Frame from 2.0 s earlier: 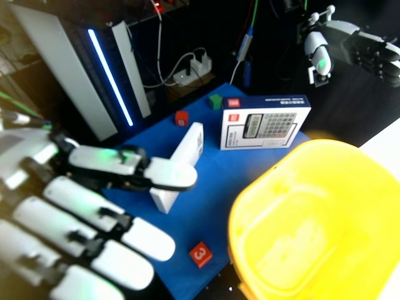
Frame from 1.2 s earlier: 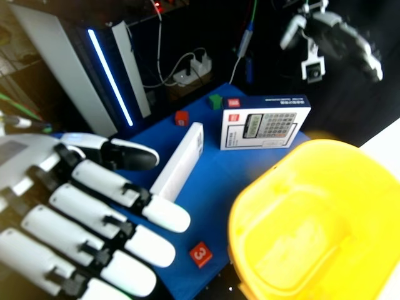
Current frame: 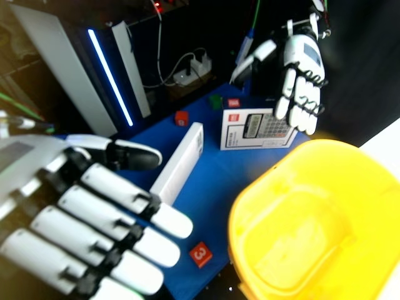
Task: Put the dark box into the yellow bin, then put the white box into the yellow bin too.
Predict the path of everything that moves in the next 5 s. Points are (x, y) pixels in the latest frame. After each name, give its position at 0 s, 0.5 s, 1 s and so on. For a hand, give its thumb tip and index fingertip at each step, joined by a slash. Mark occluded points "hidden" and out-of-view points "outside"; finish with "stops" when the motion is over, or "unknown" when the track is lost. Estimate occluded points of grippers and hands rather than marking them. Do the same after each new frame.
dark blue and white calculator box: (264, 122) (264, 125) (257, 121) (258, 116) (267, 111) (285, 87) (316, 69) (331, 82) (330, 110) (326, 135) (332, 214)
yellow bin: (322, 225) (324, 226) (324, 227) (324, 227) (324, 227) (324, 227) (324, 227) (326, 227) (335, 225) (347, 223) (346, 222)
left robot hand: (160, 159)/(191, 230) (162, 157)/(192, 228) (160, 159)/(190, 229) (161, 156)/(191, 225) (162, 157)/(191, 226) (165, 156)/(196, 226) (174, 155)/(209, 219) (183, 147)/(225, 201) (191, 130)/(239, 174) (192, 121)/(242, 165) (190, 120)/(242, 159)
right robot hand: (232, 82)/(279, 118) (233, 94)/(278, 136) (240, 97)/(255, 135) (245, 91)/(254, 122) (257, 81)/(261, 113) (275, 52)/(280, 80) (308, 34)/(316, 55) (326, 47)/(345, 71) (320, 75)/(357, 112) (310, 92)/(360, 114) (306, 111)/(399, 92)

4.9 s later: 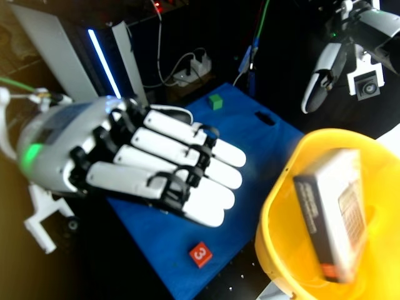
white box: (179, 167) (179, 167) (179, 167) (179, 167) (179, 167) (179, 167) (175, 172) (194, 156) (213, 140) (234, 125) (254, 109)
left robot hand: (192, 120)/(244, 161) (183, 121)/(234, 151) (175, 122)/(225, 142) (164, 121)/(212, 145) (170, 137)/(221, 151) (175, 150)/(215, 166) (170, 152)/(204, 167) (188, 132)/(225, 147) (208, 112)/(248, 126) (231, 91)/(274, 100) (253, 71)/(300, 73)
right robot hand: (305, 112)/(399, 94) (308, 105)/(399, 85) (311, 98)/(399, 76) (301, 93)/(399, 72) (302, 85)/(399, 66) (302, 86)/(399, 66) (304, 83)/(399, 64) (306, 83)/(399, 69) (307, 85)/(399, 75) (304, 97)/(392, 90) (301, 108)/(385, 105)

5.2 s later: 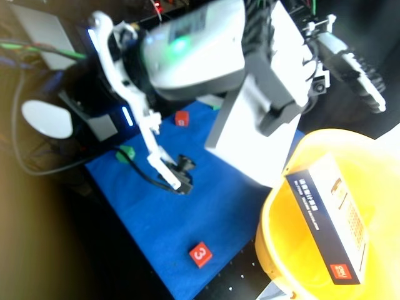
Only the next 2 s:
dark blue and white calculator box: (329, 219) (329, 219) (329, 219) (334, 213) (335, 209)
white box: (262, 103) (291, 120) (320, 137) (335, 231) (334, 288)
left robot hand: (262, 62)/(311, 62) (278, 87)/(341, 78) (294, 112)/(372, 94) (309, 127)/(394, 85) (308, 131)/(399, 66)
right robot hand: (300, 112)/(382, 111) outside outside outside (266, 106)/(311, 121)

